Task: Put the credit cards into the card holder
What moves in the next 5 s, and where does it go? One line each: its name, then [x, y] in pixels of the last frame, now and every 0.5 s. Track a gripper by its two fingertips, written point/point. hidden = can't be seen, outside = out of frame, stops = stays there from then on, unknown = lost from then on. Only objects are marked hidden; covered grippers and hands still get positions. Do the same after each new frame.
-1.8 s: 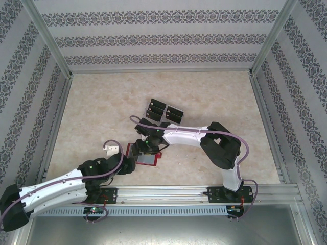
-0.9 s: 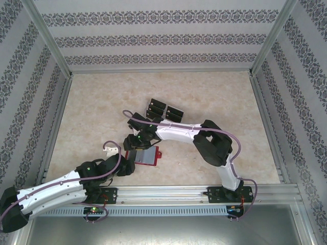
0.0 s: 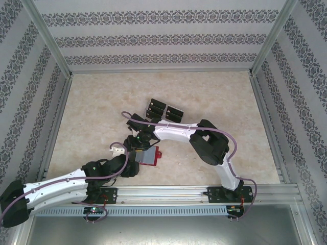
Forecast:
red card holder: [143, 154] [143, 154] [143, 153] [142, 152] [142, 152] [142, 152] [149, 153] [153, 153] stops
robot's left gripper: [120, 165]/[136, 166] [120, 163]/[136, 164] [117, 159]/[134, 159] [111, 158]/[129, 155] [111, 154]/[130, 151] [112, 153]/[131, 151] [114, 152]/[133, 150] [120, 149]/[138, 148] [119, 145]/[137, 143] stops
robot's right gripper: [127, 150]/[136, 150] [127, 151]/[136, 150] [125, 146]/[134, 146] [136, 134]/[145, 134] [152, 153]/[162, 150] [163, 156]/[163, 156] [172, 146]/[172, 146] [174, 147]/[179, 146] [166, 125]/[173, 122] [167, 130]/[172, 127] [168, 131]/[172, 128]

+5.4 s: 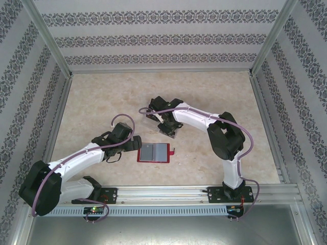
black credit card: [168, 131] [166, 129] [164, 126] [164, 128] [161, 144] [158, 148] [158, 147] [158, 149] [157, 153] [157, 158] [158, 157]
robot's left gripper: [120, 144]/[138, 142] [121, 145]/[138, 143] [122, 146]/[139, 144] [128, 147]/[145, 148] [124, 150]/[142, 151] stops
robot's right gripper: [169, 131]/[171, 129] [167, 129]/[167, 129] [165, 126]/[166, 126] [165, 128]/[165, 128] [163, 144]/[163, 144] [162, 148]/[162, 148] [161, 147]/[161, 147] [161, 149]/[161, 149] [160, 152]/[160, 152] [160, 158]/[160, 158] [163, 156]/[164, 156]

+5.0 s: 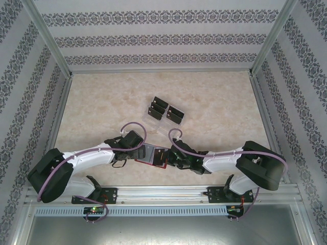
black credit card: [158, 157] [163, 151] [161, 152] [159, 152] [157, 153] stops
robot's right gripper: [163, 157]/[163, 157] [167, 151]/[167, 151] [161, 152]/[161, 152] [161, 153]/[161, 153] [160, 153]/[160, 153] stops

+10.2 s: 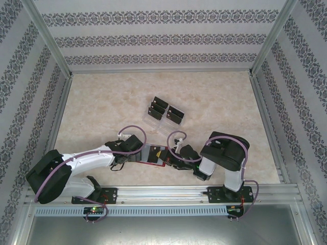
black credit card: [154, 155] [154, 155] [154, 155] [152, 155] [150, 154] [148, 154] stops
robot's left gripper: [118, 154]/[136, 154] [118, 154]/[136, 154] [118, 154]/[136, 154] [118, 154]/[136, 154] [118, 154]/[136, 154] [118, 154]/[136, 154] [117, 154]/[136, 154] [115, 153]/[133, 152] [112, 157]/[130, 156] stops
robot's right gripper: [158, 155]/[158, 155] [158, 155]/[158, 155] [158, 156]/[158, 156] [156, 155]/[156, 155] [153, 154]/[153, 154] [150, 151]/[152, 154] [150, 149]/[155, 155] [155, 148]/[159, 149] [157, 154]/[158, 154] [156, 155]/[156, 155] [153, 154]/[153, 154]

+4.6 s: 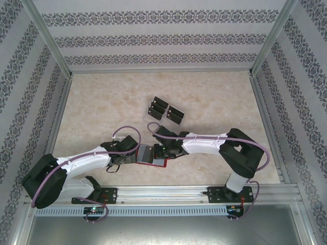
robot's left gripper: [112, 157]/[131, 156] [113, 157]/[132, 156] [113, 157]/[132, 156] [114, 157]/[132, 156] [114, 157]/[132, 156] [114, 157]/[132, 156] [114, 157]/[132, 156] [116, 153]/[135, 152] [128, 149]/[144, 147] [133, 151]/[149, 148] [135, 151]/[150, 149]
robot's right gripper: [157, 156]/[157, 156] [152, 154]/[152, 154] [150, 153]/[150, 153] [154, 156]/[154, 156] [151, 155]/[151, 155] [149, 155]/[150, 155] [156, 156]/[156, 156] [158, 152]/[160, 151] [166, 151]/[176, 150] [168, 155]/[175, 155] [168, 156]/[172, 156]

